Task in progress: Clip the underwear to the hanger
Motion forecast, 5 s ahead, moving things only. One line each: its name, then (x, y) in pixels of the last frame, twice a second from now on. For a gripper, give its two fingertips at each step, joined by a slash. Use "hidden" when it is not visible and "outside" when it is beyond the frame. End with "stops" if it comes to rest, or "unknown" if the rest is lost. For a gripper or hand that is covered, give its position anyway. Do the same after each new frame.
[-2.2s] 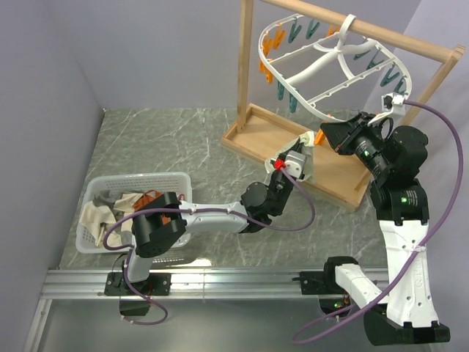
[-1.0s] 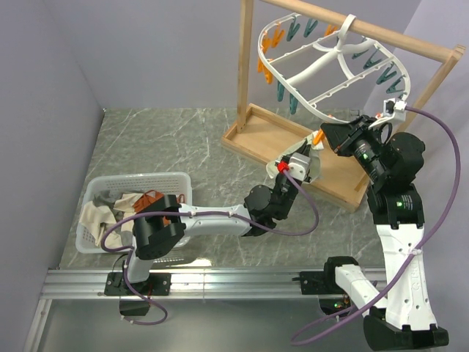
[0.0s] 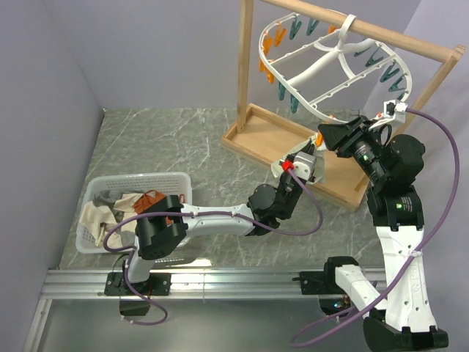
robot's left gripper: (314, 140)/(314, 140) (316, 141)/(316, 141) (307, 151)/(324, 161) (285, 161)/(301, 180) (260, 166)/(270, 172) (269, 162)/(275, 163) (260, 174)/(266, 182) (274, 185)/(279, 205) (294, 187)/(305, 211) (284, 161)/(284, 161) (262, 156)/(263, 156)
robot's right gripper: (320, 125)/(327, 127) (316, 129)/(326, 131) (316, 133)/(329, 136) (318, 137)/(333, 139) (317, 151)/(331, 150) (317, 168)/(325, 168) (317, 177)/(323, 177) (321, 176)/(326, 176) (331, 174)/(338, 174) (336, 174)/(344, 175) (336, 174)/(345, 175)

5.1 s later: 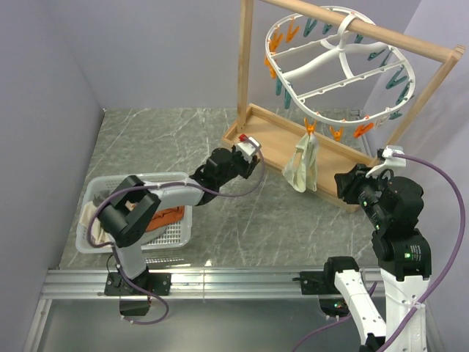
pale green underwear: (303, 165) (299, 164) (297, 163) (296, 164) (282, 159) (282, 160) (283, 160) (284, 159) (288, 164) stops
white oval clip hanger with orange and teal pegs: (340, 66) (339, 66) (338, 65) (334, 62) (323, 54) (328, 56) (328, 56) (328, 56) (330, 59) (341, 63) (342, 67)
robot's left gripper: (256, 155)/(260, 160) (267, 131)/(278, 146) (291, 113)/(304, 120) (299, 105)/(302, 103) (289, 97)/(290, 95) (290, 98)/(291, 96) (290, 98)/(291, 96) (290, 99)/(291, 96) (293, 105)/(293, 102) (269, 132)/(274, 125) (287, 154)/(290, 163)
robot's right gripper: (337, 173)/(345, 174) (344, 162)/(353, 162) (344, 147)/(360, 147) (346, 143)/(367, 144) (337, 137)/(355, 136) (346, 133)/(360, 133) (345, 129)/(353, 130) (347, 127)/(352, 128) (349, 127)/(350, 127) (352, 126)/(352, 126) (355, 131)/(355, 131)

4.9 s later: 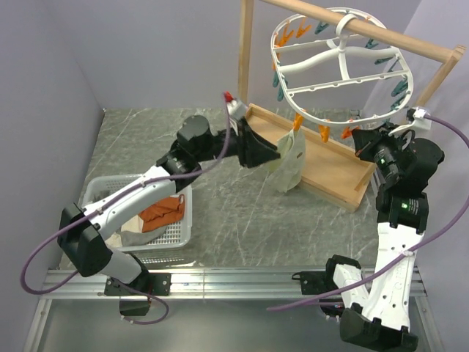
white oval clip hanger with orange and teal pegs: (341, 67) (343, 68) (344, 68) (344, 69) (347, 69) (350, 70) stops
robot's left gripper: (276, 148)/(279, 154) (323, 149)/(326, 160) (344, 144)/(348, 155) (342, 141)/(347, 149) (332, 136)/(342, 148) (339, 135)/(344, 142) (342, 138)/(342, 139) (342, 139)/(342, 139) (342, 141)/(342, 141) stops
robot's right gripper: (355, 131)/(355, 131) (355, 133)/(355, 133) (354, 134)/(354, 134) (354, 134)/(354, 134) (352, 136)/(352, 136) (350, 137)/(350, 137) (342, 140)/(351, 142) (343, 136)/(354, 140) (338, 133)/(348, 137) (337, 131)/(347, 136) (334, 131)/(344, 135)

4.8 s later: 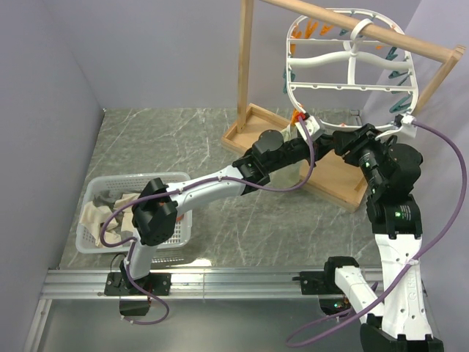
robot's left gripper: (339, 142)/(340, 143) (338, 143)/(339, 143) (324, 153)/(330, 168) (277, 195)/(276, 214) (254, 198)/(251, 214) (257, 182)/(264, 198) (261, 184)/(271, 196) (280, 180)/(285, 187) (285, 194)/(286, 197) (287, 191)/(292, 199) (288, 184)/(294, 193)
robot's right gripper: (335, 131)/(345, 135) (337, 132)/(341, 133) (338, 130)/(340, 131) (335, 129)/(338, 130) stops

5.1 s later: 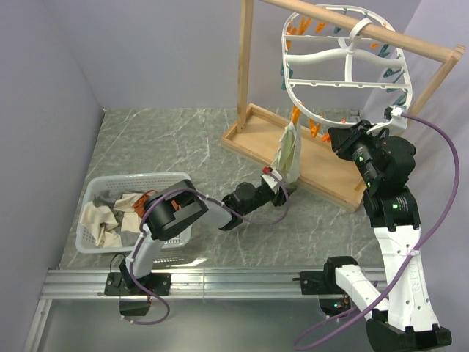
robot's left gripper: (289, 179)/(296, 188) (295, 186)/(295, 186) (312, 179)/(312, 179) (306, 189)/(304, 205) (275, 182)/(260, 197) (264, 186)/(246, 196) (260, 184)/(243, 194) (279, 165)/(266, 175) (284, 162)/(274, 170) (284, 162)/(274, 171) (283, 166)/(271, 175)

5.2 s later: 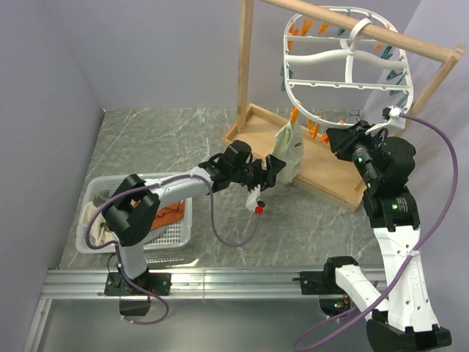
robot's left gripper: (285, 165)/(272, 174) (283, 168)/(275, 174) (304, 167)/(304, 167) (289, 189)/(289, 189) (285, 194)/(283, 199) (292, 179)/(288, 200) (267, 154)/(271, 170) (248, 188)/(259, 200) (263, 188)/(276, 199) (275, 182)/(286, 189) (279, 197)/(279, 197)

